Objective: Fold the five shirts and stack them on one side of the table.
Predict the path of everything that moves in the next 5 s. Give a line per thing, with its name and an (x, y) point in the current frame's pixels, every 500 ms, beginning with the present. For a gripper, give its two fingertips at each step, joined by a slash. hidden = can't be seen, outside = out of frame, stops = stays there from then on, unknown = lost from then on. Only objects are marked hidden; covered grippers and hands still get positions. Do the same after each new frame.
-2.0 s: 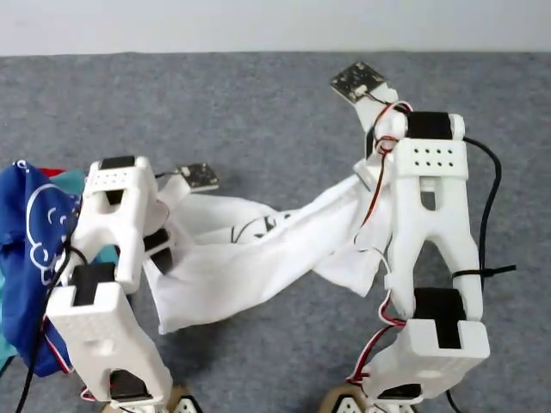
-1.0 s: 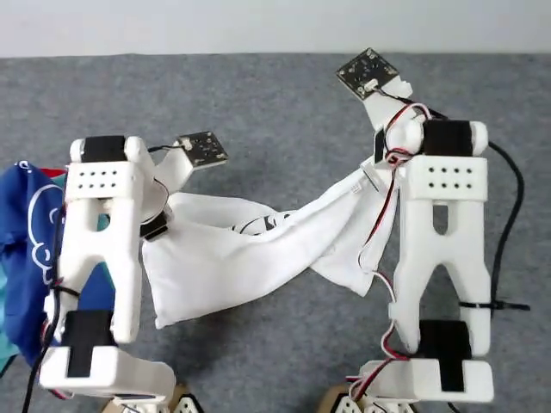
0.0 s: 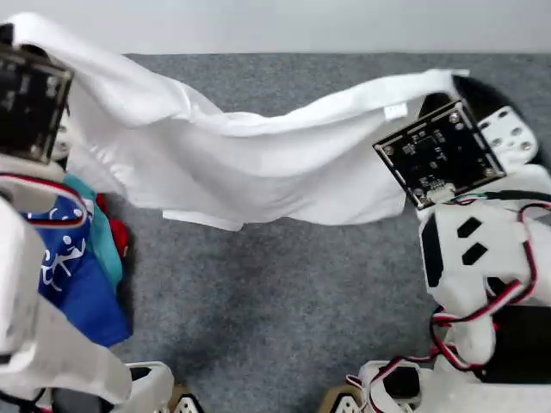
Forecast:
white printed T-shirt: (241, 142) (250, 176) (252, 198) (254, 219) (258, 206) (259, 205) (257, 215) (257, 228) (257, 238) (257, 244) (257, 245)
left gripper: (15, 34)/(7, 28) (2, 65)/(0, 56) (46, 82)/(42, 76) (90, 100)/(84, 96) (122, 91)/(116, 88) (144, 97)/(138, 94) (158, 121)/(152, 118) (164, 184)/(158, 181) (162, 251)/(156, 249) (162, 298)/(155, 297) (161, 315)/(151, 312)
right gripper: (448, 83)/(456, 77) (532, 72)/(544, 65) (473, 117)/(482, 111) (413, 162)/(420, 157) (394, 125)/(400, 122) (381, 118)/(387, 115) (375, 139)/(381, 135) (375, 192)/(381, 189) (379, 227)/(385, 223) (383, 249)/(389, 246) (384, 250)/(392, 246)

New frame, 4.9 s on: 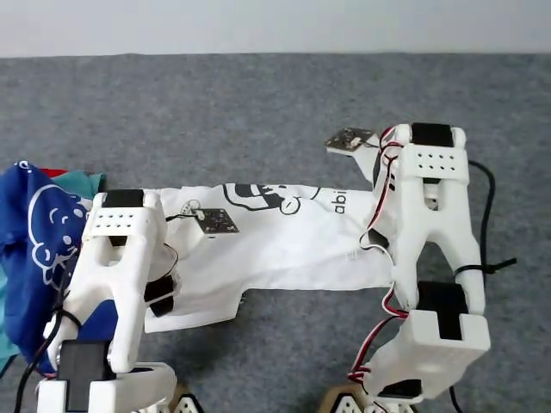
left gripper: (162, 314)/(153, 312) (157, 318)/(140, 309) (147, 273)/(129, 263) (161, 231)/(144, 225) (172, 218)/(155, 213) (162, 200)/(146, 196) outside outside outside outside outside
right gripper: (384, 250)/(390, 247) (386, 248)/(401, 241) (374, 227)/(393, 219) (355, 212)/(372, 204) (347, 203)/(362, 196) (343, 189)/(359, 182) (272, 245)/(286, 236) (223, 290)/(236, 278) (214, 311)/(227, 297) (209, 321)/(221, 306) (192, 333)/(204, 317)

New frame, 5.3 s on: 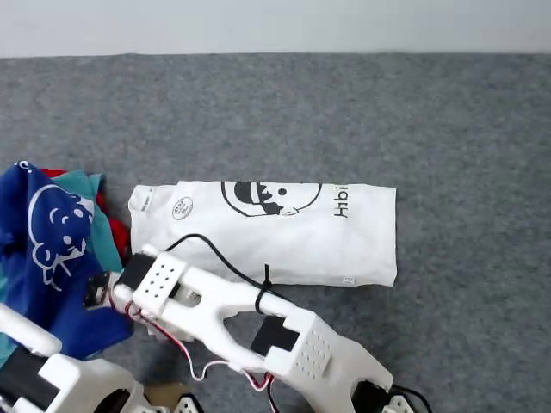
right gripper: (182, 340)/(194, 324) (184, 328)/(189, 321) (183, 315)/(187, 310) (190, 276)/(194, 271) (200, 245)/(205, 240) (213, 237)/(219, 231) (193, 243)/(203, 233) (185, 250)/(196, 239) (194, 246)/(203, 237) (188, 260)/(195, 254) (166, 286)/(172, 280)

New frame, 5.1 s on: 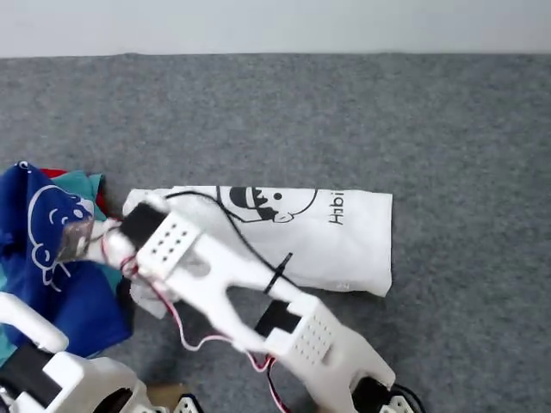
right gripper: (162, 291)/(167, 285) (169, 314)/(175, 307) (195, 247)/(204, 239) (214, 230)/(223, 224) (210, 229)/(219, 221) (194, 235)/(203, 226) (177, 241)/(187, 231) (153, 277)/(162, 266) (153, 264)/(162, 254) (190, 246)/(199, 238) (187, 259)/(197, 249)

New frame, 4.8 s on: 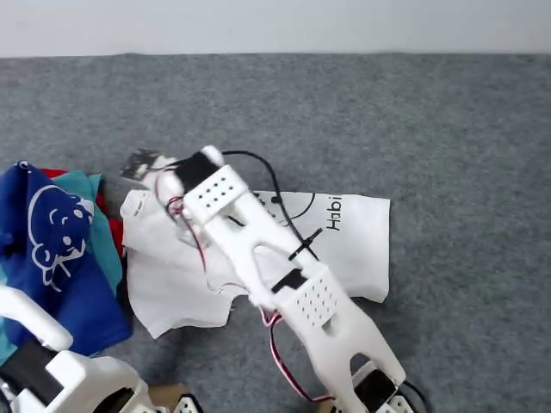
white printed T-shirt: (248, 250) (248, 250) (248, 250) (248, 250) (253, 244) (259, 240) stops
right gripper: (193, 242)/(202, 233) (178, 285)/(189, 273) (177, 346)/(188, 330) (178, 328)/(184, 320) (169, 287)/(174, 281) (191, 244)/(196, 239) (217, 225)/(222, 219) (179, 245)/(185, 239) (194, 209)/(202, 202) (218, 205)/(230, 197) (275, 220)/(272, 210)

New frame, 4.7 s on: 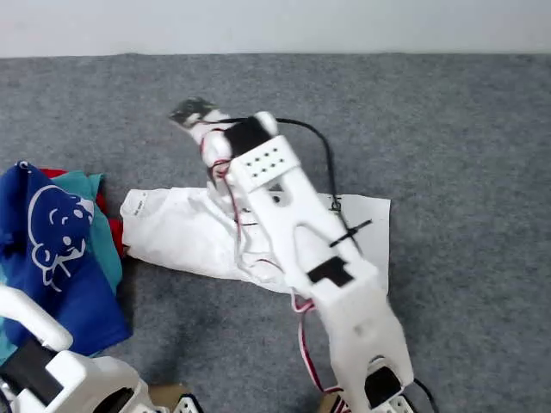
white printed T-shirt: (260, 239) (260, 239) (260, 239) (260, 239) (297, 244) (335, 249) (348, 250) (324, 246) (301, 240) (287, 233) (286, 231)
right gripper: (230, 213)/(244, 203) (305, 225)/(291, 214) (342, 232)/(331, 217) (351, 240)/(347, 222) (394, 242)/(391, 227) (437, 243)/(435, 233) (437, 238)/(437, 230) (373, 221)/(376, 215) (286, 203)/(291, 198) (237, 196)/(243, 190) (244, 185)/(257, 176)

